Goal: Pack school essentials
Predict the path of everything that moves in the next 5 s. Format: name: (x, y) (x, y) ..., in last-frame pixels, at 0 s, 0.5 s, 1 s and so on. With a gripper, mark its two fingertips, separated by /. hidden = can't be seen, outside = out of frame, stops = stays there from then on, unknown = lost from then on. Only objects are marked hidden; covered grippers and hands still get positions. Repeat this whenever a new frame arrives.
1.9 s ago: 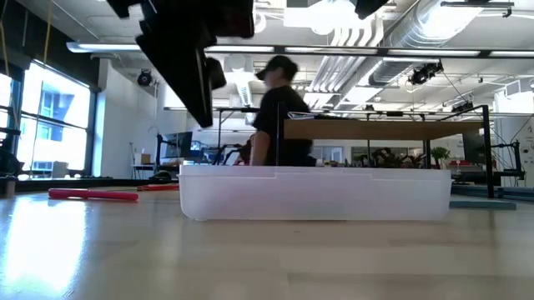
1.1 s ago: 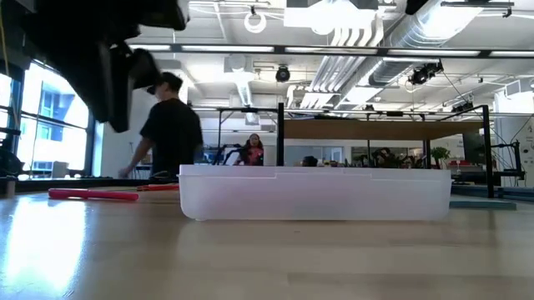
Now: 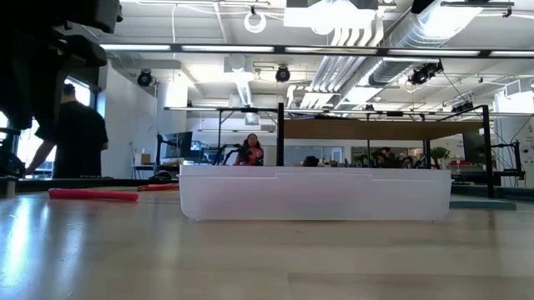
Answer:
pink marker pen: (93, 194) (93, 194) (93, 194) (93, 194) (92, 194) (92, 194) (91, 194) (92, 189) (93, 181) (132, 138) (240, 38)
robot's left gripper: (68, 132)/(52, 134) (76, 123)/(65, 122) (89, 136)/(75, 136) (85, 167)/(69, 169) (95, 185)/(81, 188) (89, 196)/(75, 200) (84, 199)/(75, 202) (79, 201)/(76, 202) (85, 190)/(82, 190) (130, 148)/(128, 147) (238, 63)/(237, 59)
robot's right gripper: (409, 0)/(413, 16) (395, 15)/(400, 26) (394, 16)/(398, 26) (394, 16)/(398, 26) (395, 16)/(398, 26) (398, 16)/(401, 27) (399, 15)/(402, 27) stops

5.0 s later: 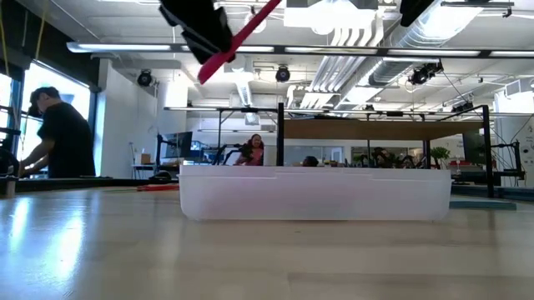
pink marker pen: (240, 38) (270, 98) hidden hidden hidden hidden hidden hidden hidden hidden hidden
robot's left gripper: (238, 63)/(237, 59) (260, 121)/(259, 119) (264, 150)/(262, 146) (263, 149)/(259, 142) (250, 112)/(244, 103) (234, 98)/(225, 89) (197, 77)/(186, 65) (173, 69)/(164, 59) (157, 81)/(150, 71) (150, 87)/(143, 79) (152, 87)/(146, 80)
robot's right gripper: (402, 16)/(404, 28) (403, 16)/(405, 28) (403, 16)/(405, 28) (405, 15)/(405, 27) (430, 10)/(429, 21) (470, 50)/(468, 53) (485, 73)/(484, 73) (437, 59)/(444, 61) (417, 62)/(427, 61) (419, 69)/(426, 66) (444, 112)/(451, 112)

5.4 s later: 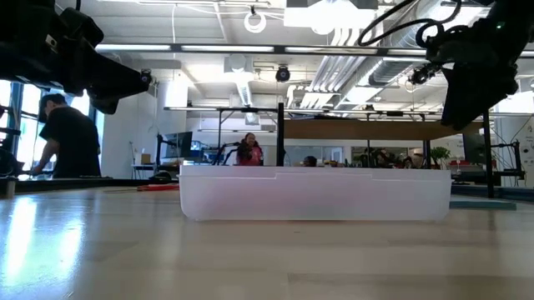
teal sticky note pad: (479, 204) (479, 204) (479, 204) (479, 204) (479, 204) (479, 204) (479, 204) (481, 200) (484, 197) (425, 157) (366, 116)
robot's right gripper: (440, 126)/(451, 130) (431, 131)/(451, 138) (433, 154)/(464, 161) (426, 167)/(482, 175) (425, 183)/(486, 189) (431, 192)/(495, 198) (431, 201)/(497, 208) (444, 208)/(504, 212) (444, 206)/(498, 209) (405, 169)/(448, 174) (351, 112)/(374, 124)

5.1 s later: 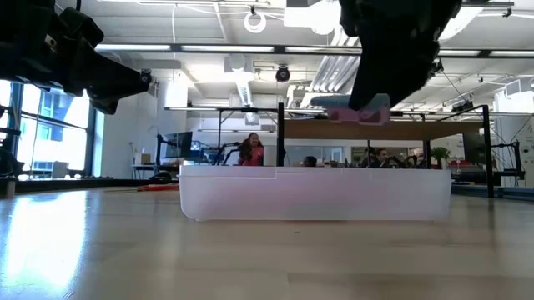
teal sticky note pad: (354, 107) (353, 145) (351, 191) (350, 207) stops
robot's left gripper: (151, 88)/(146, 81) (152, 88)/(146, 81) (152, 88)/(146, 81) (152, 88)/(146, 81) (152, 88)/(146, 80) (152, 87)/(146, 80) (154, 85)/(151, 77) (156, 58)/(154, 47) (165, 53)/(174, 46) (158, 94)/(172, 93) (159, 124)/(173, 125)
robot's right gripper: (350, 113)/(363, 124) (365, 171)/(345, 173) (366, 175)/(344, 173) (337, 105)/(327, 111) (346, 47)/(345, 54) (375, 39)/(373, 58) (373, 30)/(373, 54) stops

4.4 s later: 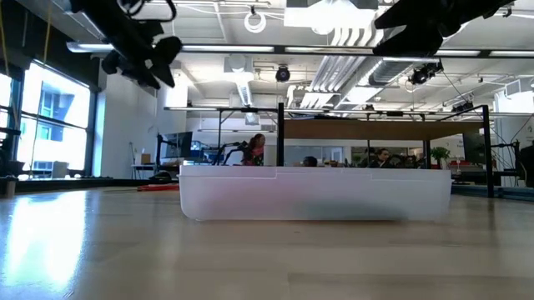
robot's left gripper: (157, 85)/(170, 84) (163, 119)/(177, 118) (157, 147)/(171, 148) (153, 167)/(168, 170) (159, 169)/(174, 171) (155, 175)/(169, 178) (154, 178)/(169, 182) (154, 181)/(169, 185) (159, 183)/(165, 185) (161, 183)/(162, 183) (164, 183)/(164, 183)

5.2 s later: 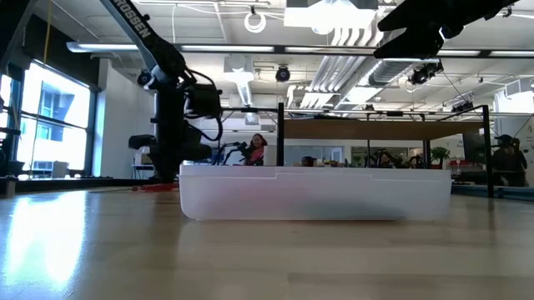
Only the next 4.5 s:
red-handled scissors: (149, 187) (155, 189) (158, 189) (158, 189) (158, 189) (157, 188) (157, 160) (193, 107) (252, 84) (291, 100)
robot's left gripper: (168, 181)/(168, 181) (180, 167)/(180, 167) (187, 170)/(193, 170) (182, 173)/(190, 174) (177, 188)/(185, 189) (182, 188)/(184, 188) (186, 159)/(186, 159) (230, 99)/(230, 98) (299, 60)/(299, 60) (339, 83)/(339, 82)

